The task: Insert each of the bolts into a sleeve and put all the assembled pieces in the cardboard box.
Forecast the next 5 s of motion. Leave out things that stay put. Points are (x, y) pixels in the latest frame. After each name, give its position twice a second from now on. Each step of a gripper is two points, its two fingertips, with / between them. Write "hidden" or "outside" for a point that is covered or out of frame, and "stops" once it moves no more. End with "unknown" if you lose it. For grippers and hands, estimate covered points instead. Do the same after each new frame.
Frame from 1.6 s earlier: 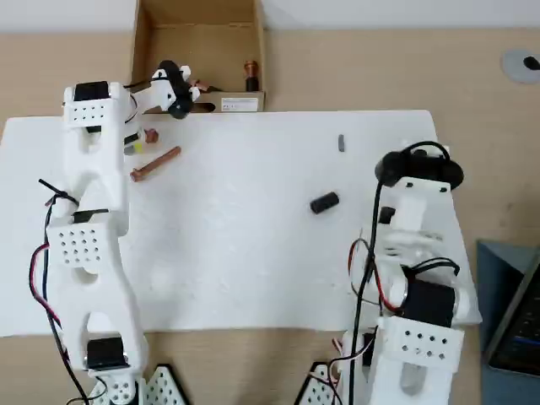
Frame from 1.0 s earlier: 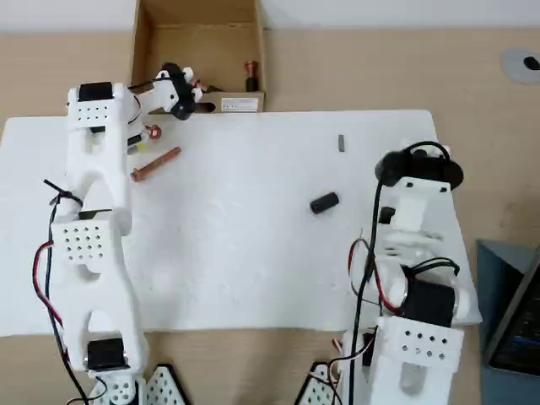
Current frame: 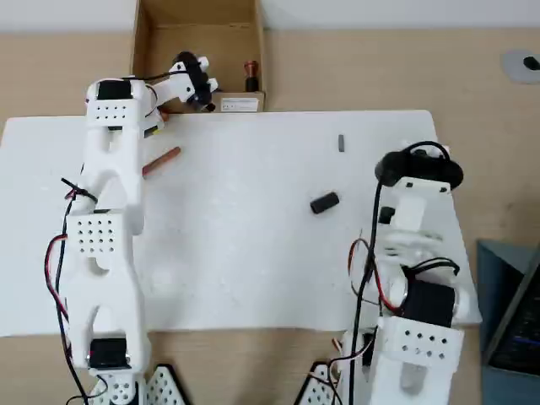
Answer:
left gripper: (148, 114)/(154, 128) (146, 114)/(152, 128) (144, 114)/(149, 127) (145, 115)/(151, 133) (145, 116)/(154, 138) (144, 119)/(154, 147) (143, 119)/(153, 146) (144, 119)/(155, 135) (156, 124)/(167, 138) (158, 129)/(171, 144) (157, 144)/(172, 159)

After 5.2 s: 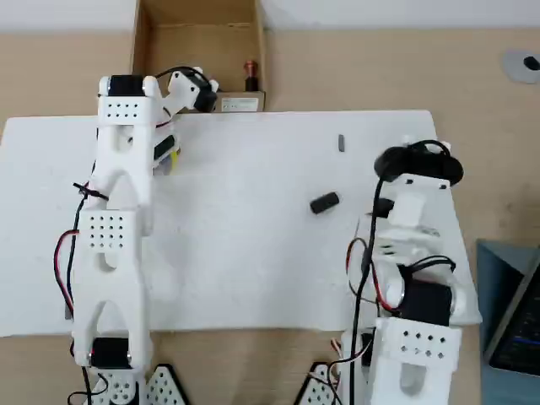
copper bolt: (156, 164) (153, 162) (129, 152) (109, 178) (94, 201) (89, 207) stops
left gripper: (157, 149)/(173, 165) (155, 152)/(165, 162) (133, 150)/(122, 154) (110, 171)/(103, 178) (93, 196)/(90, 206) (83, 196)/(81, 206) (67, 181)/(65, 192) (75, 177)/(73, 183) (90, 169)/(105, 181) (83, 183)/(97, 208) (84, 189)/(96, 213)
right gripper: (389, 203)/(405, 207) (389, 203)/(405, 207) (391, 200)/(407, 203) (394, 193)/(410, 196) (396, 188)/(412, 192) stops

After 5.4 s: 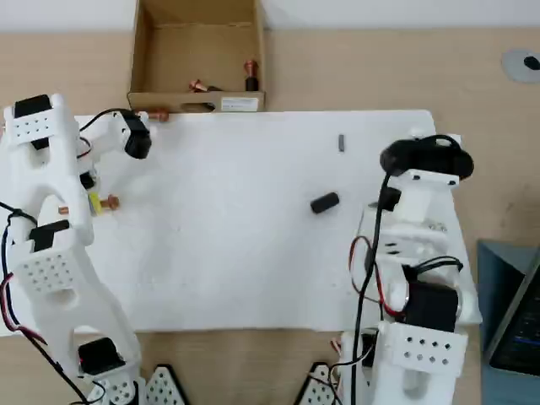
copper bolt: (89, 207) (90, 209) (93, 208) (90, 188) hidden hidden hidden (164, 197) (191, 209) (211, 224) (226, 247)
black sleeve: hidden hidden hidden hidden hidden hidden hidden (263, 244) (250, 251) (246, 254) (243, 262)
left gripper: (88, 192)/(99, 212) (100, 197)/(109, 213) (102, 197)/(110, 210) (104, 170)/(113, 179) (129, 172)/(139, 181) (137, 193)/(150, 197) (139, 187)/(153, 187) (141, 181)/(156, 177) (171, 191)/(186, 186) (193, 203)/(207, 200) (211, 227)/(225, 227)
right gripper: (396, 188)/(412, 192) (396, 188)/(412, 192) (396, 188)/(412, 192) (401, 177)/(417, 180) (399, 179)/(417, 181) (361, 197)/(379, 195) (313, 222)/(331, 216) (266, 246)/(283, 236) (242, 259)/(260, 245) (237, 262)/(255, 246) (235, 267)/(252, 249)

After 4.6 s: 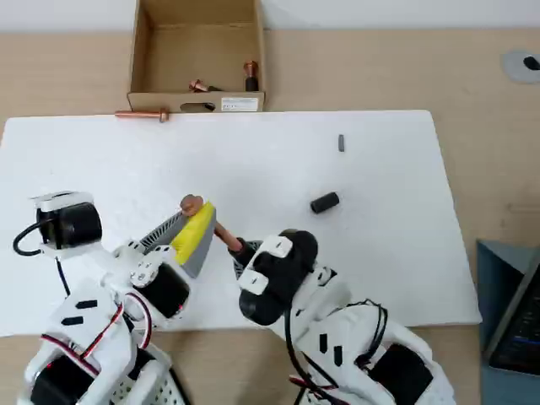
copper bolt: (214, 227) (228, 252) (237, 262) (245, 259) (276, 234) (298, 203) hidden hidden hidden hidden hidden
black sleeve: (246, 255) (242, 264) (241, 266) (246, 261) (270, 241) hidden hidden hidden hidden hidden hidden
left gripper: (197, 205)/(210, 202) (215, 232)/(229, 233) (215, 238)/(240, 242) (197, 234)/(221, 238) (137, 210)/(143, 212) (111, 212)/(117, 213) (115, 220)/(121, 221) stops
right gripper: (237, 262)/(255, 246) (234, 269)/(251, 250) (233, 270)/(250, 250) (238, 265)/(255, 246) (266, 240)/(283, 225) (283, 192)/(299, 180) (250, 103)/(265, 92) (234, 70)/(248, 61) (230, 75)/(243, 67) (228, 81)/(241, 72) (228, 83)/(244, 72)

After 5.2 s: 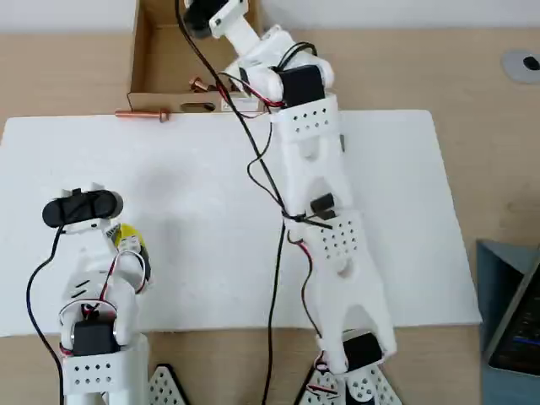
right gripper: (229, 86)/(250, 71) (243, 89)/(263, 72) (283, 123)/(299, 101) (340, 190)/(346, 160) (352, 224)/(352, 191) (336, 224)/(332, 192) (329, 220)/(324, 190) (327, 210)/(323, 193) (328, 208)/(327, 192) (345, 194)/(351, 178) (382, 160)/(398, 156)

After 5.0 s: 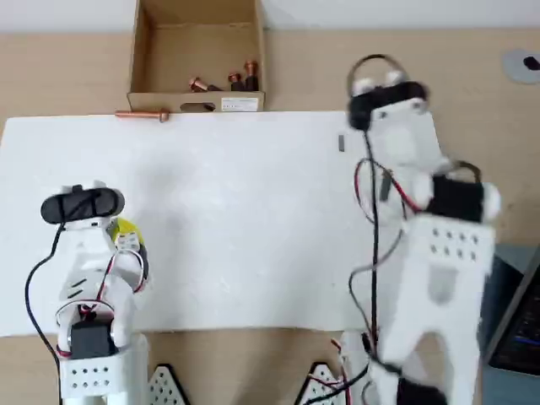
left gripper: (113, 218)/(119, 218) (102, 202)/(108, 202) (118, 167)/(125, 170) (132, 138)/(141, 144) (139, 129)/(148, 143) (146, 121)/(155, 141) (150, 116)/(157, 136) (149, 113)/(155, 131) (148, 114)/(154, 130) (149, 114)/(155, 131) (151, 121)/(157, 140)
right gripper: (382, 160)/(398, 156) (418, 195)/(435, 198) (424, 212)/(440, 217) (425, 226)/(441, 231) (406, 223)/(423, 227) (388, 220)/(405, 222) (379, 221)/(396, 222) stops

